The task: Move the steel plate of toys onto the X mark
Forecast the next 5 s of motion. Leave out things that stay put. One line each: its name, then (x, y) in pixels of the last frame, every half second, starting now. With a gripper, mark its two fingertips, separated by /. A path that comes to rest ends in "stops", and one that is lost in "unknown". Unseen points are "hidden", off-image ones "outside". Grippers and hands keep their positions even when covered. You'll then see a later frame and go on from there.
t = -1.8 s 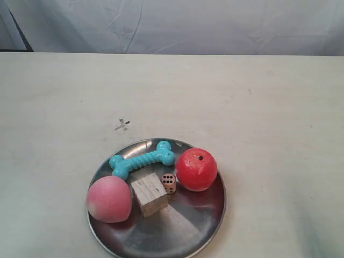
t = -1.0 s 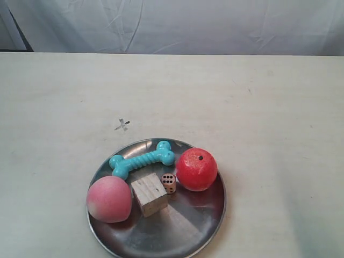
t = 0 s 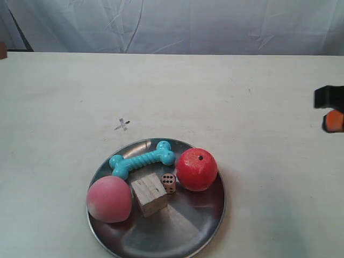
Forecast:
round steel plate: (156, 199) (156, 199) (156, 199) (156, 199) (156, 199) (156, 199) (156, 199) (156, 199) (149, 199) (143, 198) (139, 197)
pink toy peach: (109, 199) (109, 199) (109, 199) (109, 199) (109, 199) (109, 199) (109, 199) (109, 199) (103, 199) (97, 198) (92, 196)
red toy apple: (197, 169) (197, 169) (197, 169) (197, 169) (197, 169) (197, 169) (197, 169) (197, 169) (191, 169) (185, 168) (181, 168)
turquoise toy bone: (142, 160) (142, 160) (142, 160) (142, 160) (142, 160) (144, 161) (144, 161) (144, 161) (139, 161) (135, 160) (132, 160)
wooden cube: (149, 195) (149, 195) (149, 195) (149, 195) (149, 195) (149, 195) (149, 195) (149, 195) (143, 194) (136, 193) (132, 192)
small wooden die: (168, 183) (168, 183) (168, 183) (168, 183) (168, 183) (168, 183) (168, 183) (168, 183) (162, 183) (156, 182) (153, 182)
robot's left gripper: (3, 44)/(3, 44) (62, 88)/(66, 88) (90, 109)/(102, 110) (115, 129)/(124, 137) (130, 145)/(139, 154) (135, 149)/(143, 158) (135, 149)/(143, 158) (135, 150)/(143, 158) (135, 149)/(143, 158) (125, 148)/(131, 153) (118, 149)/(131, 156)
robot's right gripper: (324, 127)/(324, 127) (247, 176)/(269, 183) (204, 190)/(233, 205) (186, 223)/(219, 242) (190, 218)/(222, 239) (188, 231)/(220, 252) (191, 229)/(222, 251) (193, 216)/(222, 240) (177, 213)/(206, 234) (182, 222)/(197, 232) (182, 220)/(197, 231)

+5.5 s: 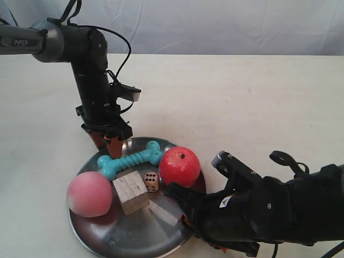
round steel plate: (138, 198) (137, 198) (137, 198) (136, 200) (136, 201) (136, 199) (135, 196) (134, 193) (130, 189) (128, 185) (130, 183)
pink toy peach: (90, 195) (90, 198) (90, 201) (89, 202) (88, 204) (87, 203) (85, 199) (84, 196) (80, 193) stops
red toy apple: (180, 167) (179, 166) (178, 166) (178, 168) (178, 168) (177, 166) (176, 163) (175, 159) (170, 153) (166, 149) (167, 147)
turquoise toy bone: (130, 160) (124, 161) (120, 163) (120, 164) (120, 165) (119, 163) (117, 160) (116, 157) (112, 152) (109, 148) (110, 147)
wooden cube: (131, 192) (131, 192) (131, 193) (130, 194) (129, 195) (128, 194) (127, 190) (126, 186) (121, 182) (118, 179) (120, 177)
small wooden die: (152, 182) (151, 181) (151, 181) (150, 183) (150, 184) (149, 182) (148, 178) (147, 174) (142, 169) (139, 165) (140, 164)
robot's left gripper: (103, 152)/(117, 161) (98, 163)/(106, 167) (98, 166)/(102, 168) (99, 164)/(103, 166) (98, 163)/(102, 166) (97, 163)/(101, 165) (96, 158)/(100, 160) (93, 153)/(97, 155) (88, 146)/(91, 148) (85, 145)/(88, 147) (86, 145)/(88, 146)
robot's right gripper: (182, 220)/(197, 231) (181, 218)/(196, 228) (188, 224)/(193, 227) (187, 228)/(191, 231) (188, 228)/(192, 231) (189, 228)/(192, 231) (188, 225)/(192, 228) (187, 220)/(190, 222) (182, 211)/(185, 213) (181, 207)/(183, 208) (184, 204)/(186, 205)

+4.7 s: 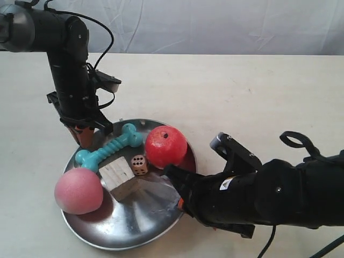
round steel plate: (128, 184) (130, 176) (131, 159) (126, 136) (128, 130) stops
pink toy peach: (79, 191) (81, 184) (84, 167) (83, 142) (91, 137) (94, 137) stops
red toy apple: (166, 148) (166, 141) (166, 127) (155, 108) (158, 105) stops
turquoise toy bone: (109, 148) (110, 141) (111, 127) (107, 111) (110, 108) (114, 109) (117, 111) stops
wooden cube: (118, 178) (120, 171) (121, 155) (118, 133) (123, 128) stops
small wooden die: (139, 164) (140, 158) (140, 143) (133, 123) (137, 118) stops
robot's left gripper: (85, 145)/(88, 147) (84, 143)/(87, 145) (87, 125)/(89, 126) (84, 105)/(87, 106) (89, 106)/(92, 107) (89, 104)/(108, 110) (51, 63)/(61, 65) (39, 50)/(39, 50) outside outside outside
robot's right gripper: (182, 206)/(184, 207) (179, 199)/(181, 200) (181, 183)/(182, 185) (171, 146)/(173, 147) (170, 141)/(179, 147) (165, 145)/(185, 154) (182, 133)/(192, 134) (218, 109)/(218, 109) (243, 114)/(243, 114) stops

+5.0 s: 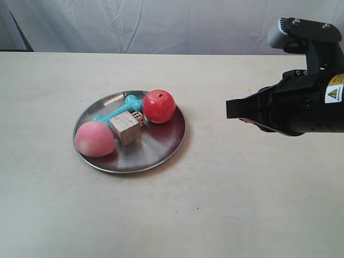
robot's right gripper: (243, 113)/(243, 113) (243, 113)/(243, 113) (243, 113)/(243, 113) (334, 88)/(334, 88) outside outside outside outside outside stops

